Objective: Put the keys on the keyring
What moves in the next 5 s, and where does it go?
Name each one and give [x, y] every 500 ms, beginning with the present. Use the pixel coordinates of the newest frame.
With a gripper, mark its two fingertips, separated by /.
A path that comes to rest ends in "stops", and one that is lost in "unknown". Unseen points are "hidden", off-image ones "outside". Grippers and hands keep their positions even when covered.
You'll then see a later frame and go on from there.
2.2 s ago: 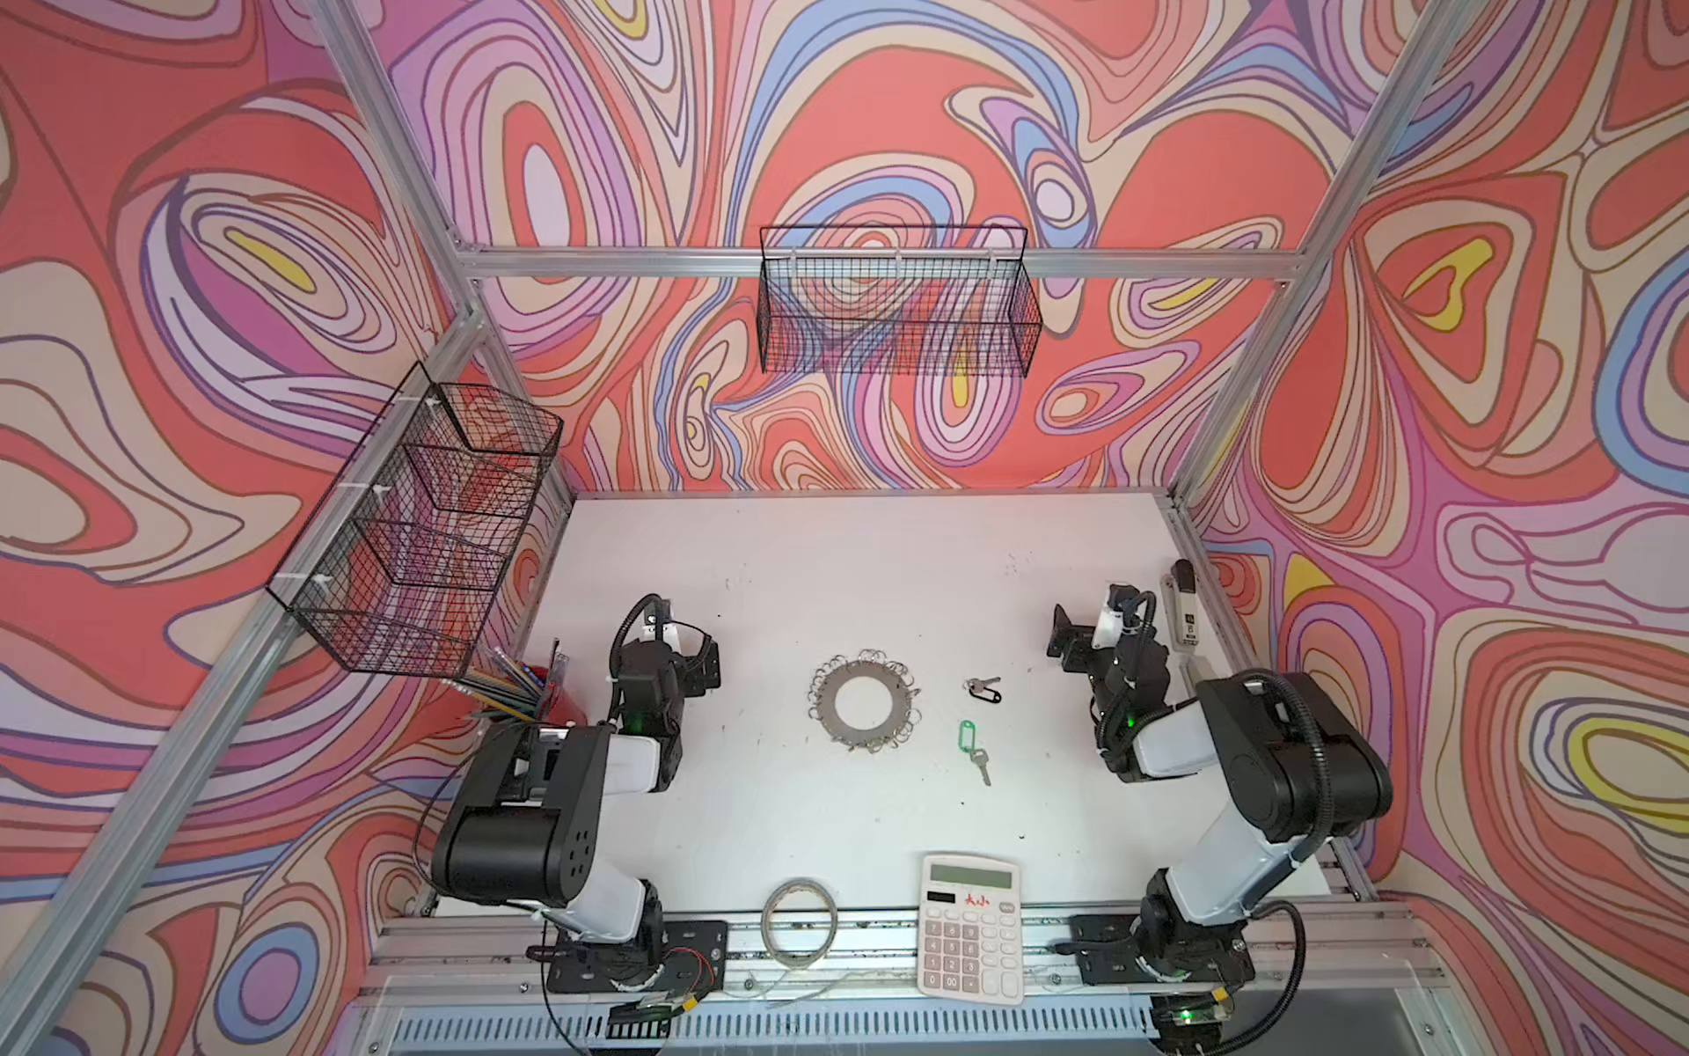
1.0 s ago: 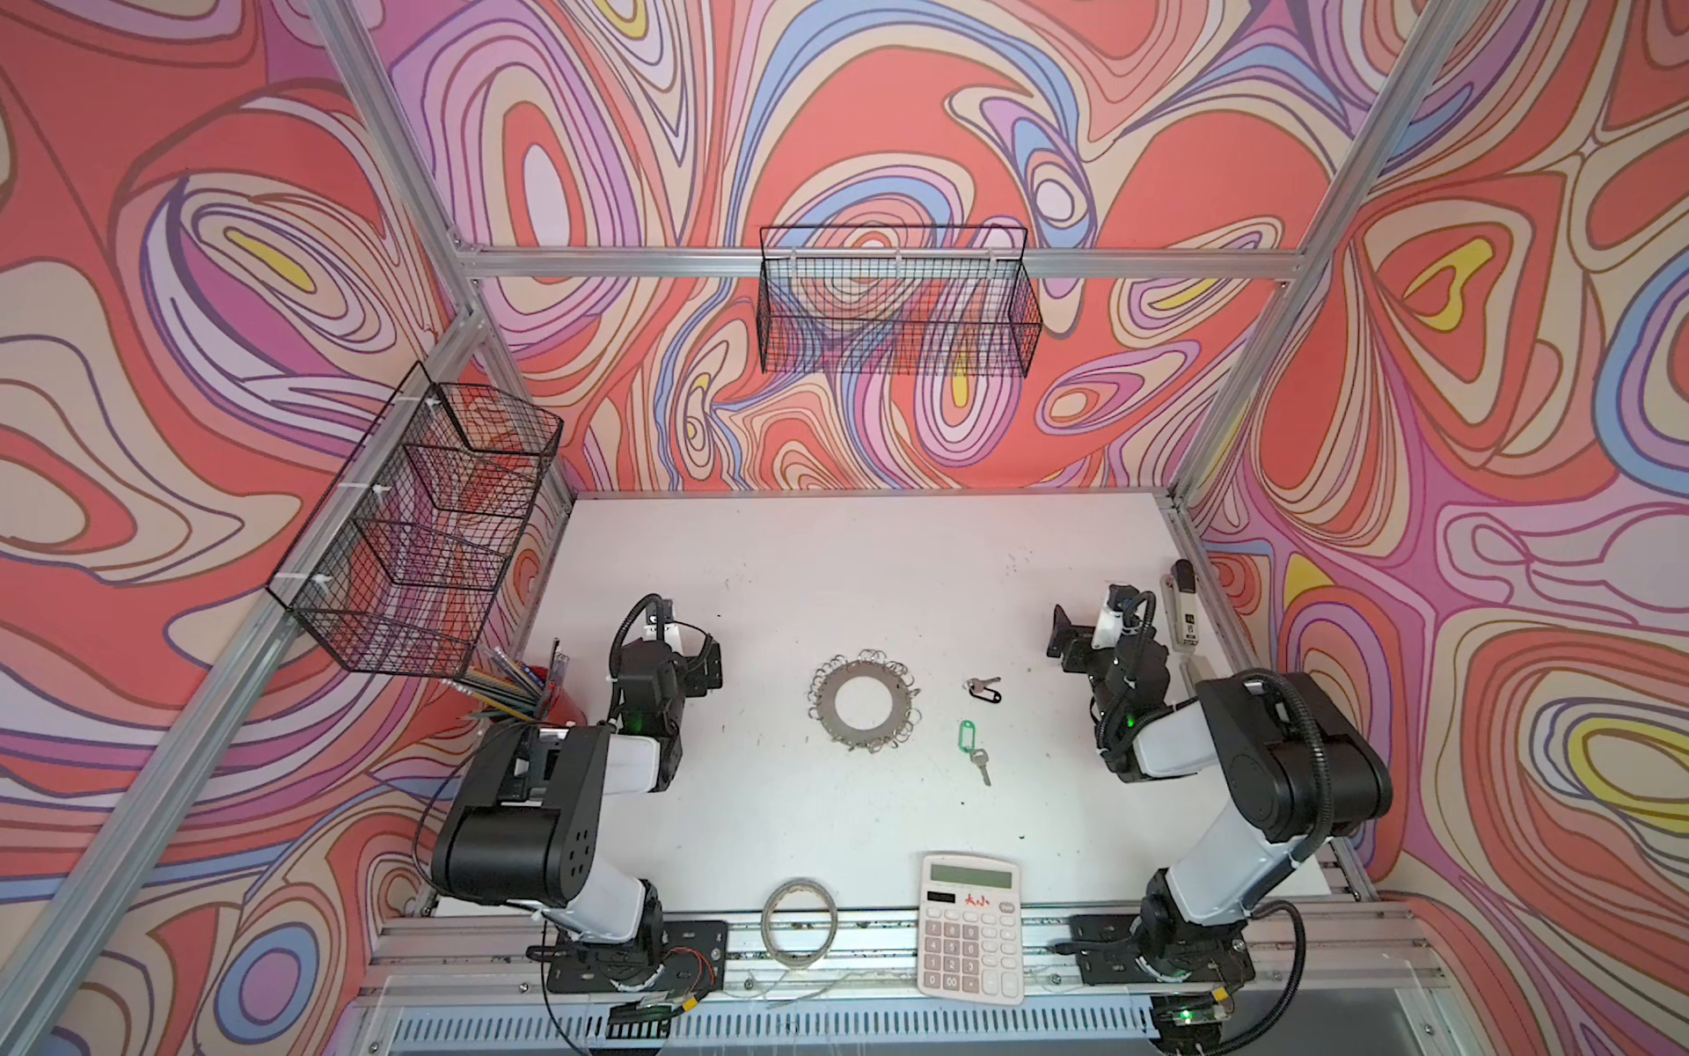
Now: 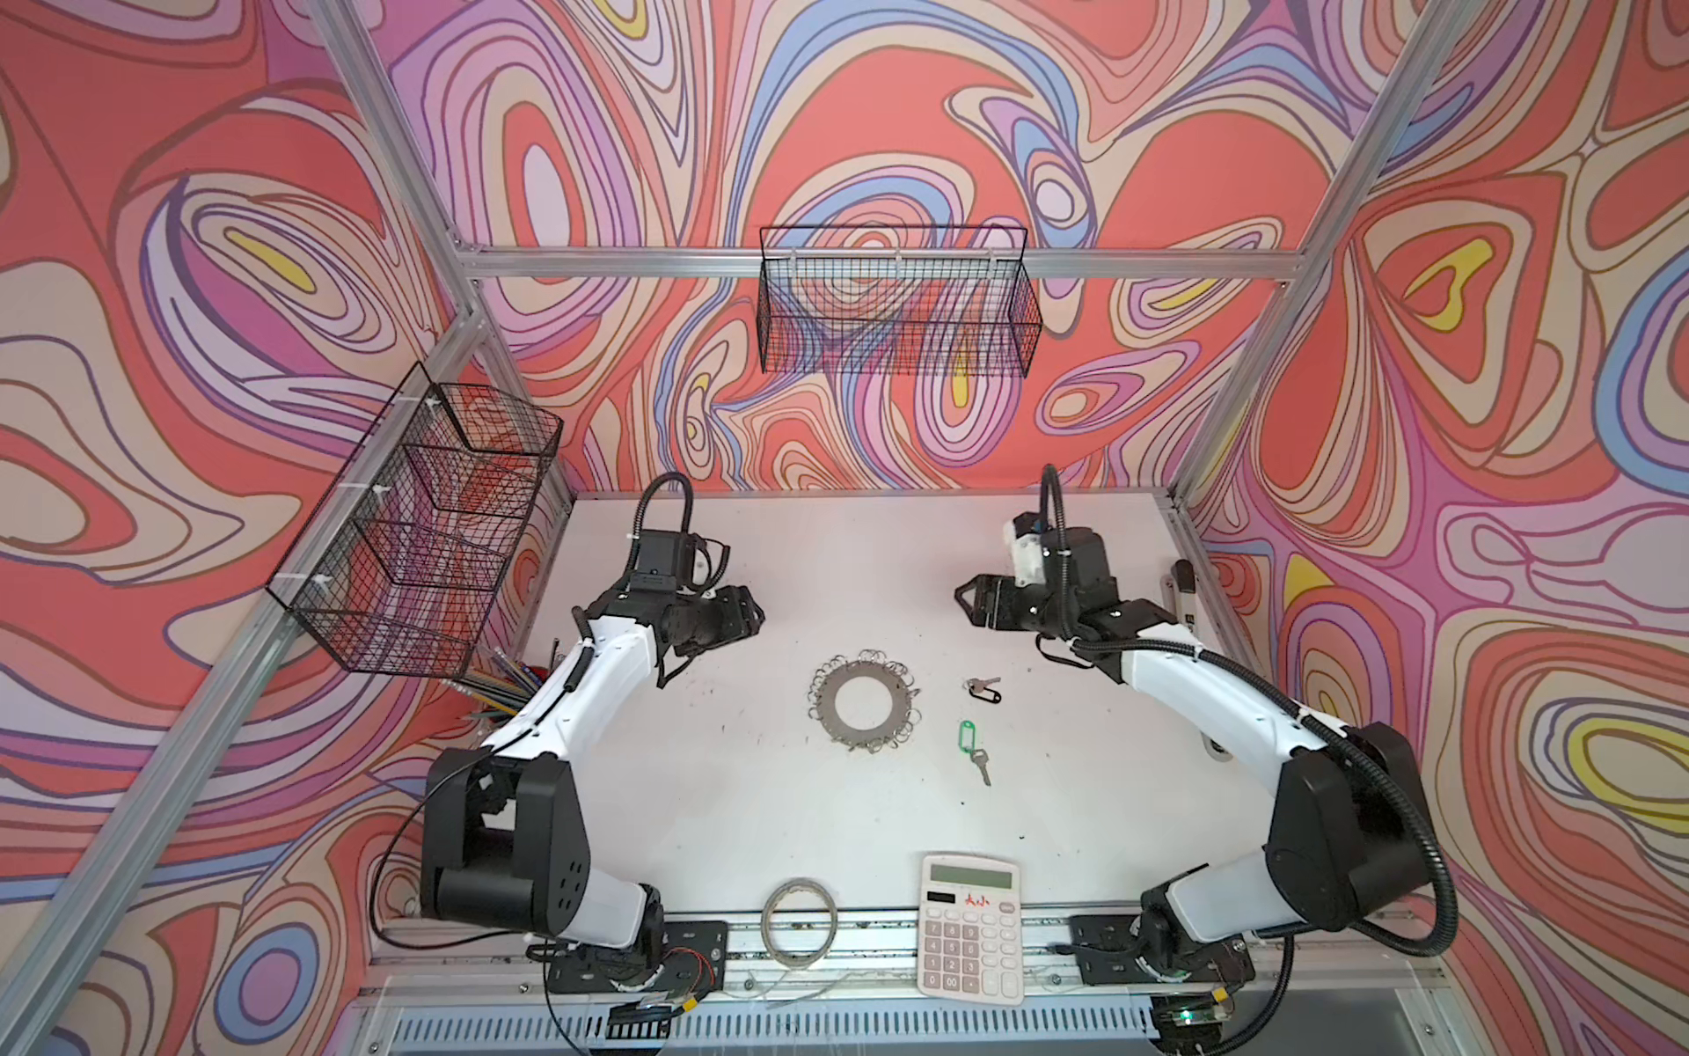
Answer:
metal ring disc with small keyrings: [863, 700] [863, 700] [863, 700] [860, 708] [862, 705] [867, 682] [861, 632] [855, 625] [853, 618] [845, 604] [839, 598]
robot's left gripper: [724, 626]/[760, 614] [786, 704]/[815, 687] [798, 708]/[823, 693] [814, 705]/[832, 691] [817, 706]/[832, 693] [791, 664]/[806, 652] [809, 650]/[822, 638] [838, 636]/[838, 636] [835, 631]/[836, 630] [827, 610]/[828, 610] [822, 610]/[823, 609]
robot's right gripper: [961, 590]/[1002, 593] [885, 703]/[926, 704] [877, 698]/[919, 697] [856, 692]/[892, 697] [869, 706]/[878, 709] [881, 678]/[881, 678] [871, 623]/[871, 623] [866, 619]/[866, 619] [861, 613]/[865, 616] [947, 567]/[965, 566] [983, 684]/[1001, 682]

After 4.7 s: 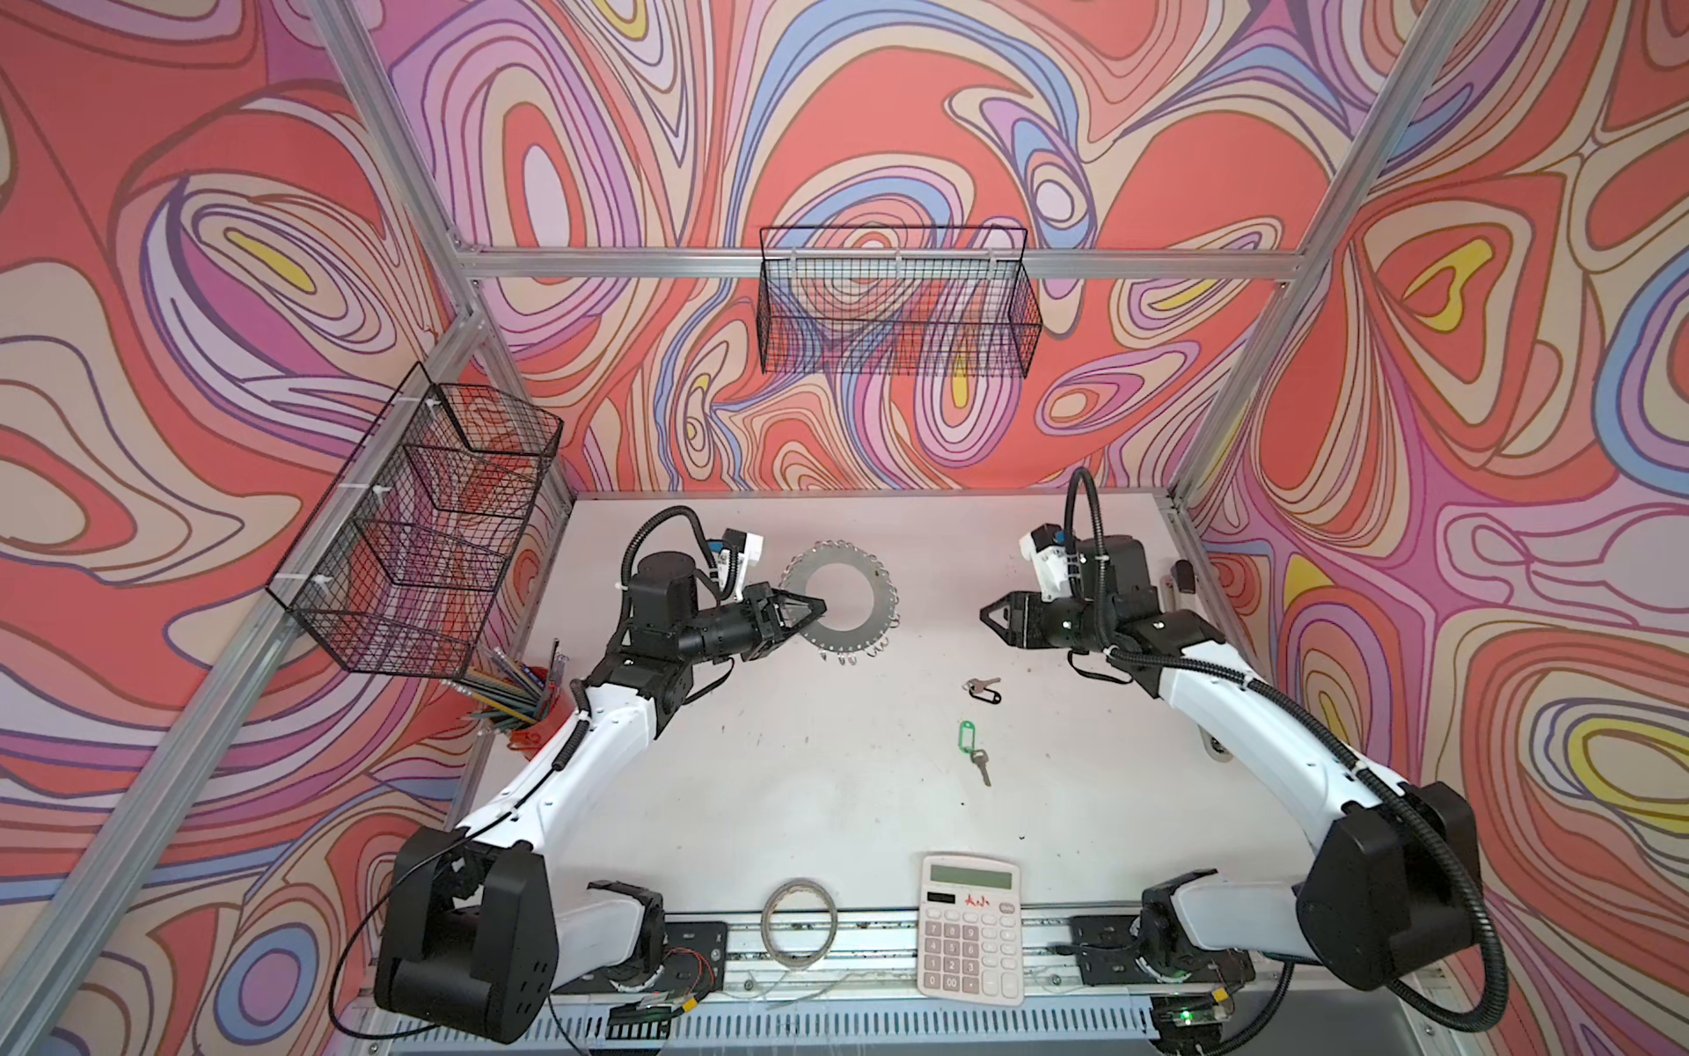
metal ring disc with small keyrings: [839, 597] [839, 599] [839, 599] [837, 604] [837, 607] [837, 610] [829, 607] [829, 570] stops
key with green tag: [974, 752] [974, 752] [974, 752] [974, 752] [971, 750] [968, 747] [946, 716] [889, 678] [862, 673] stops
robot's left gripper: [823, 608]/[824, 607] [822, 610]/[823, 609] [822, 611]/[823, 610] [822, 616]/[823, 615] [822, 617]/[823, 616] [821, 620]/[823, 619] [813, 616]/[814, 615] [814, 579]/[815, 578] stops
robot's right gripper: [979, 613]/[1001, 613] [974, 713]/[992, 711] [973, 749]/[985, 747] [972, 754]/[980, 752] [972, 753]/[977, 752] [972, 750]/[972, 750] [957, 717]/[957, 717] [899, 671]/[899, 671] [864, 663]/[864, 663] [865, 665]/[865, 665] [879, 662]/[879, 662]

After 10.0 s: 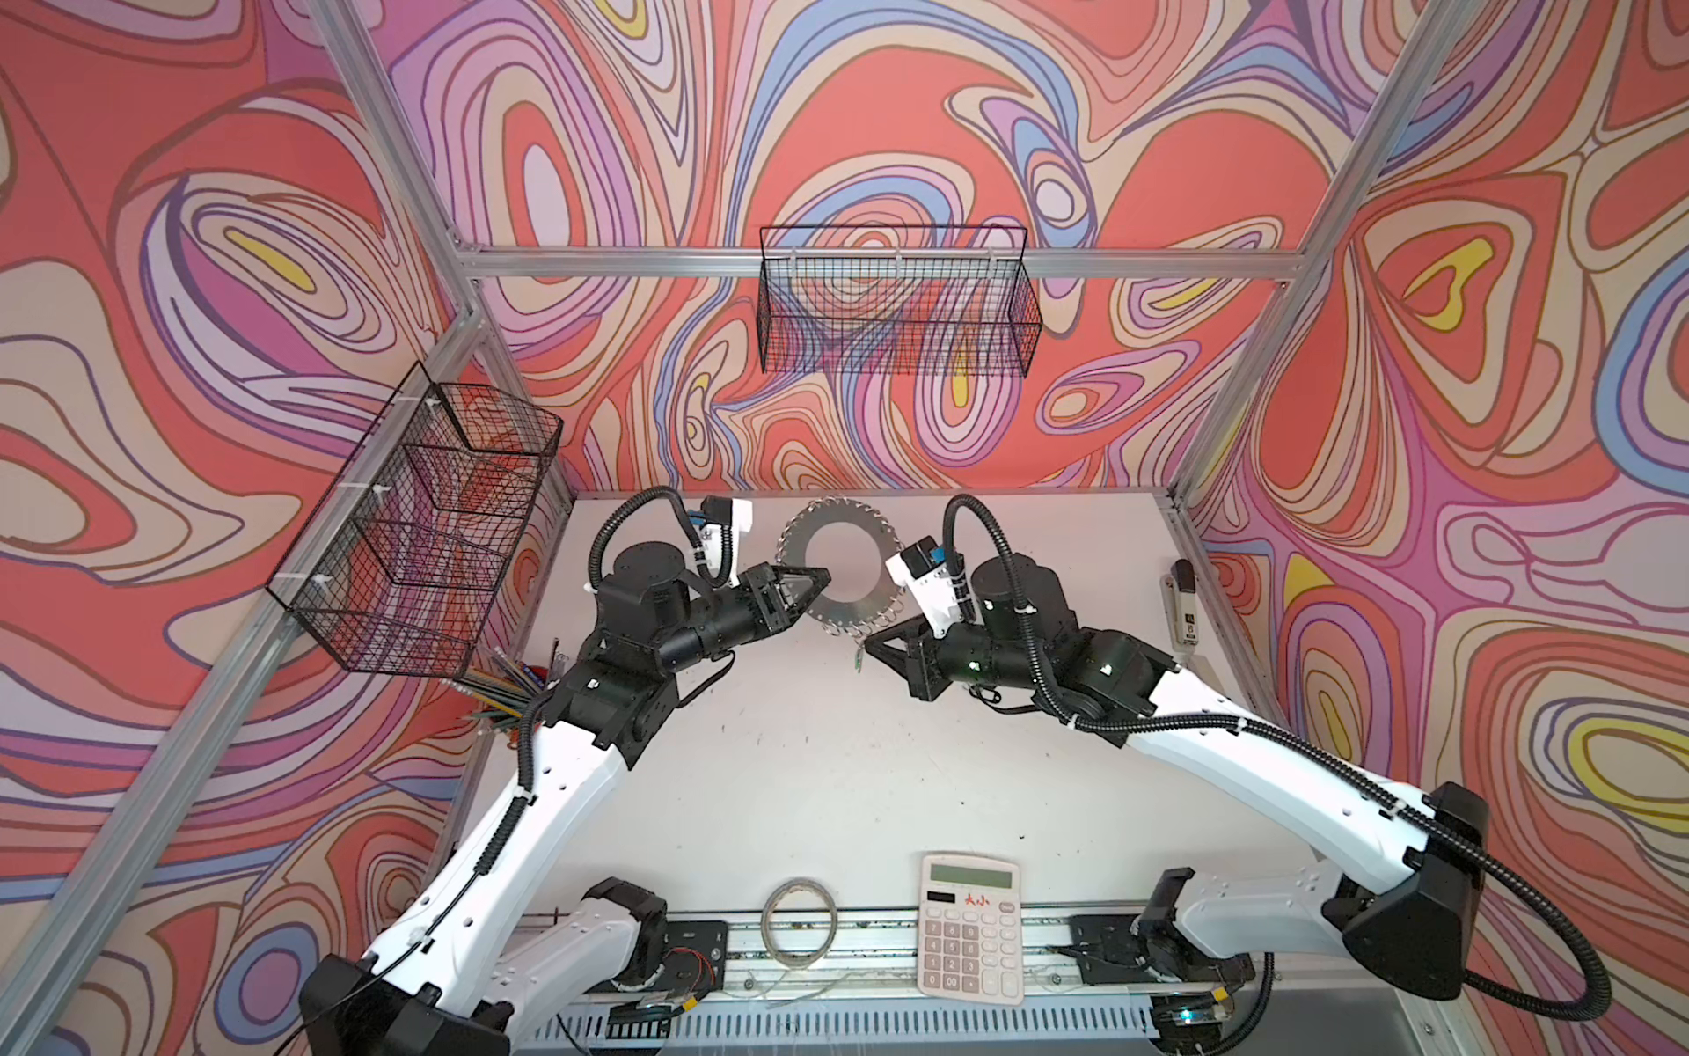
metal ring disc with small keyrings: [839, 562] [837, 562] [835, 561] [834, 560] [834, 560] [834, 560] [832, 560] [831, 560] [831, 565] [841, 587] [844, 633]
key with green tag: [860, 652] [858, 647] [856, 644] [855, 641] [856, 640] [857, 639] [858, 639] [858, 641] [860, 649] [865, 669] [863, 688]
robot's left gripper: [825, 577]/[827, 576] [823, 575]/[824, 574] [822, 571]/[824, 569] [822, 571]/[823, 570] [822, 572]/[823, 571] [822, 571]/[823, 570] [821, 571]/[823, 569] [820, 570]/[822, 569] [820, 576]/[822, 575] [828, 594]/[829, 593] [825, 613]/[838, 603]

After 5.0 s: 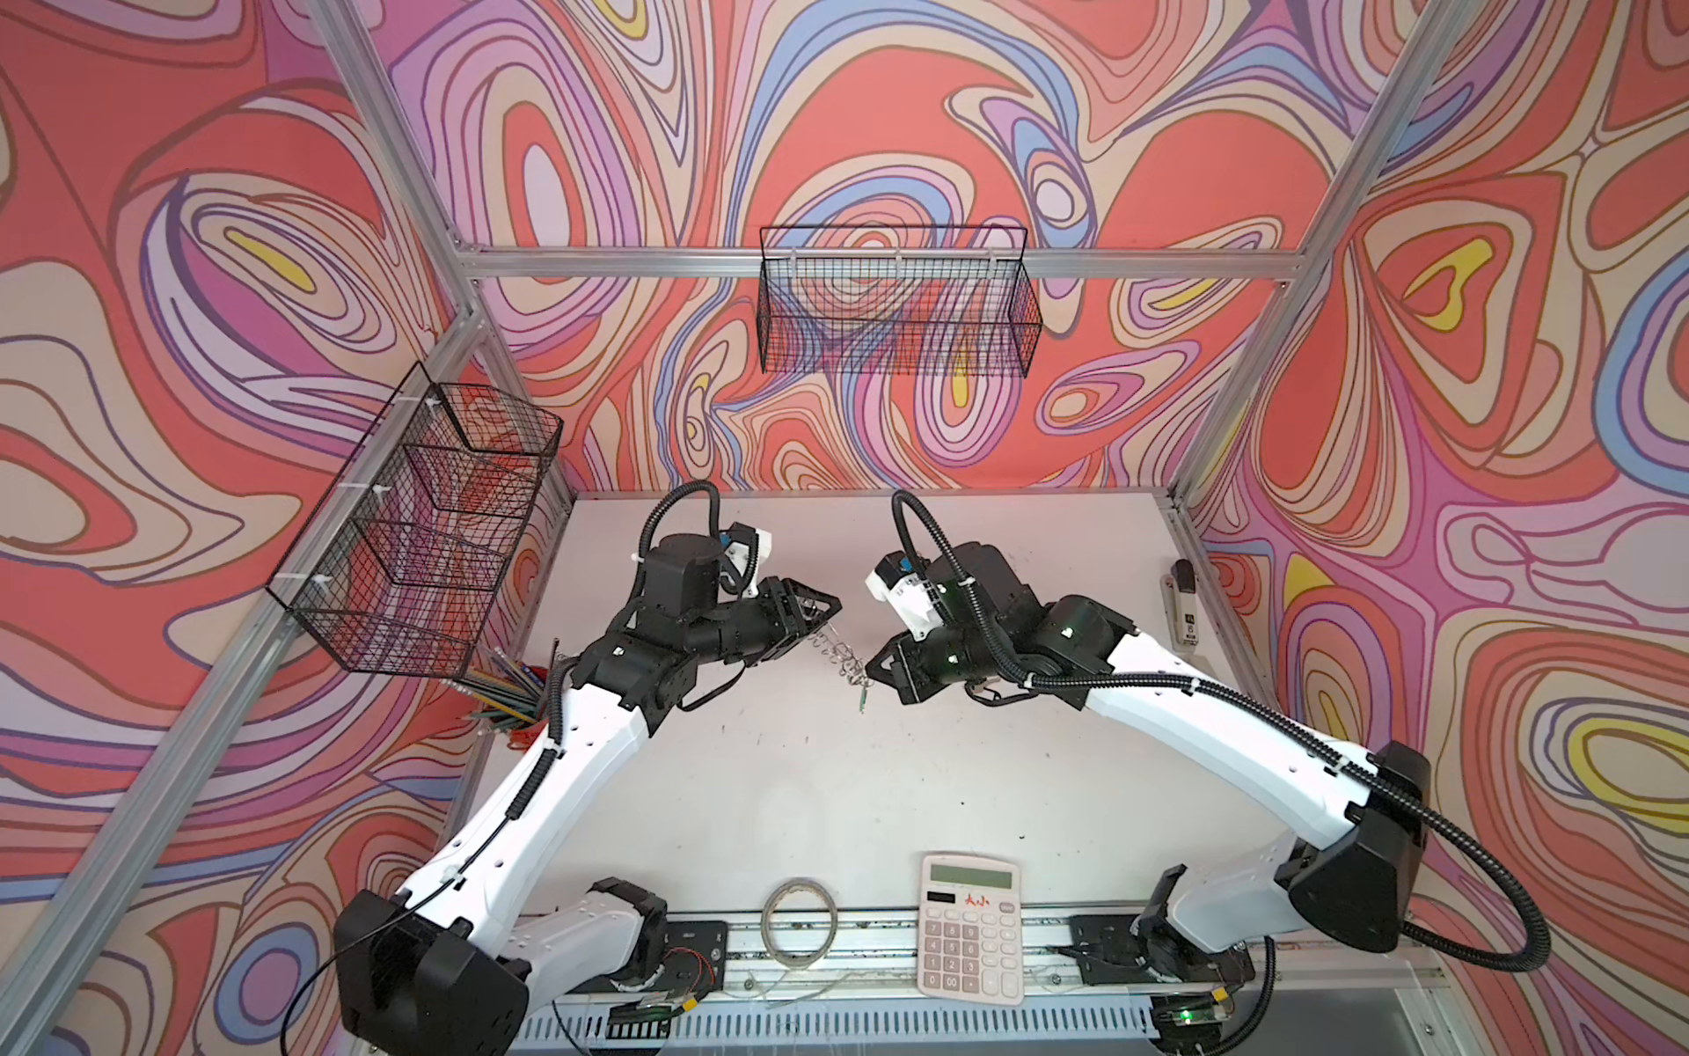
metal ring disc with small keyrings: [844, 636] [886, 690] [862, 702] [878, 693] [881, 696] [886, 700] [893, 694] stops
key with green tag: [863, 689] [884, 689] [887, 689] [896, 682] [893, 677] stops
robot's left gripper: [825, 615]/[838, 604] [815, 631]/[834, 614] [812, 642]/[832, 627] [866, 693]/[883, 693] [882, 710]/[904, 719] [879, 689]/[904, 701] [886, 690]/[896, 695] [887, 696]/[887, 696] [885, 701]/[885, 701] [868, 704]/[883, 709] [863, 658]/[884, 674]
robot's right gripper: [869, 670]/[869, 670] [884, 677]/[884, 677] [898, 687]/[898, 687] [907, 674]/[907, 674] [901, 675]/[901, 675] [895, 668]/[895, 668] [894, 666]/[894, 666] [898, 665]/[898, 665] [904, 671]/[904, 671] [905, 667]/[905, 667] [906, 655]/[906, 655]

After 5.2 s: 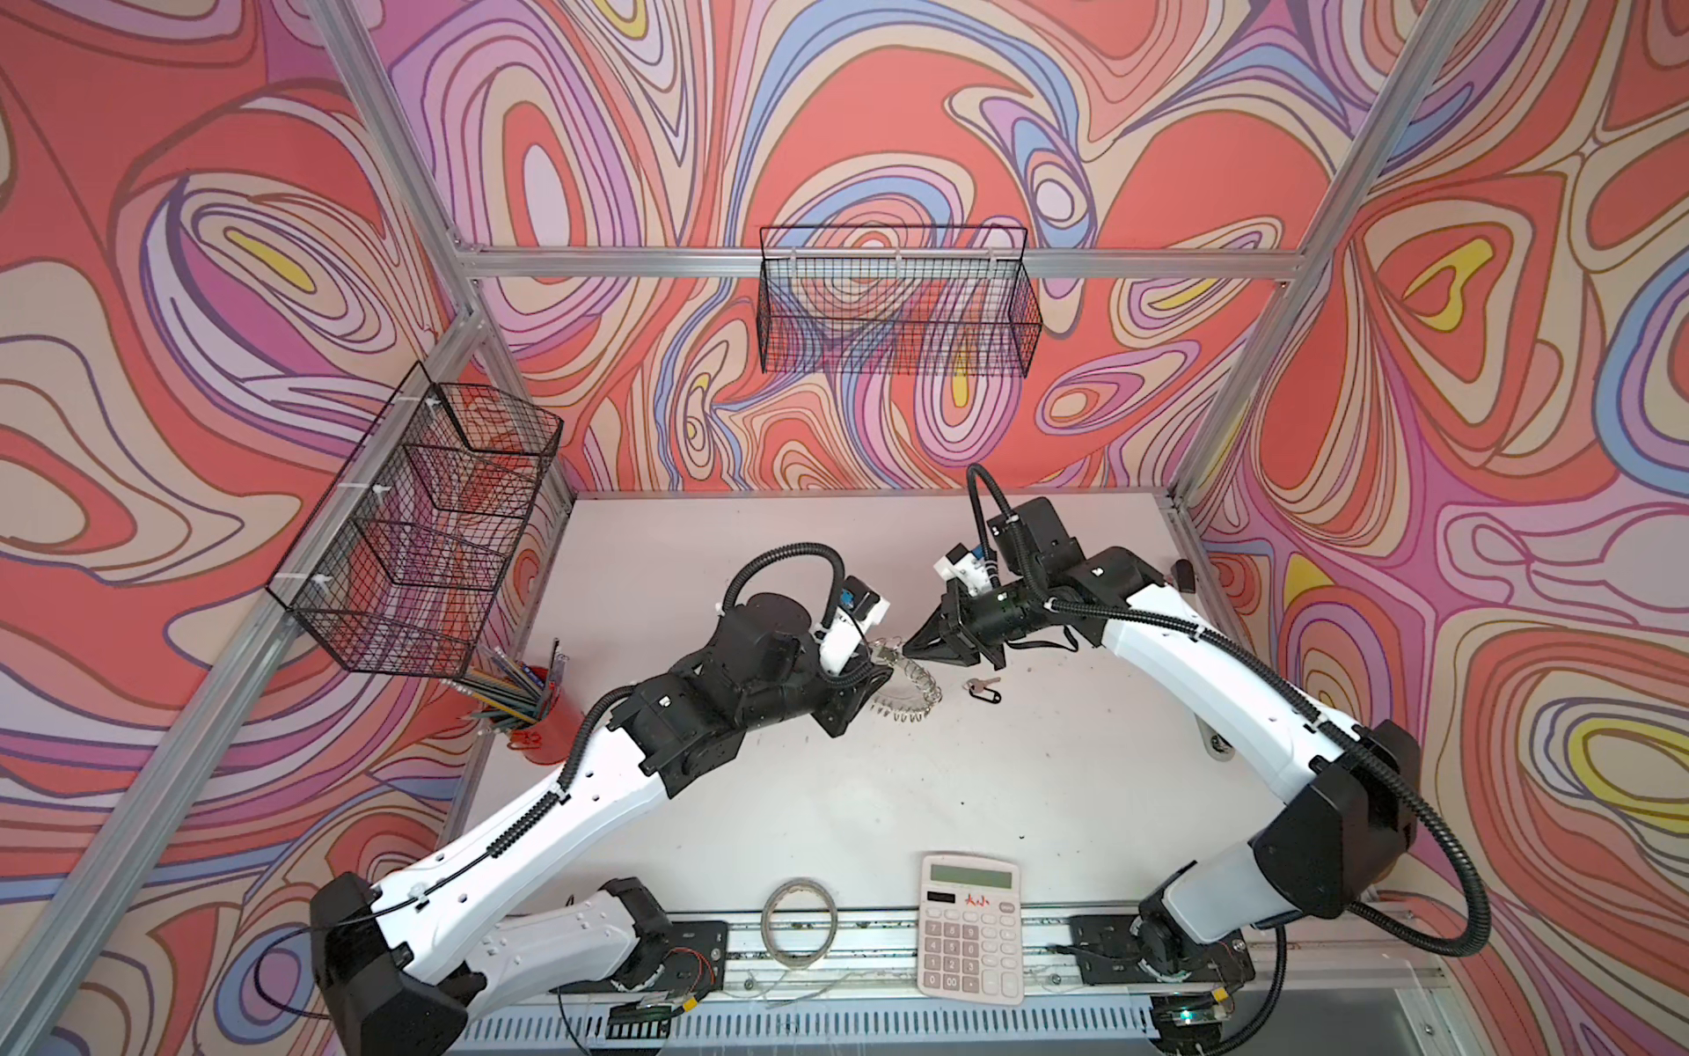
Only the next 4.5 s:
robot's left gripper: [872, 655]/[890, 673] [892, 648]/[904, 669] [899, 641]/[907, 656] [893, 644]/[900, 658] [894, 638]/[902, 651] stops

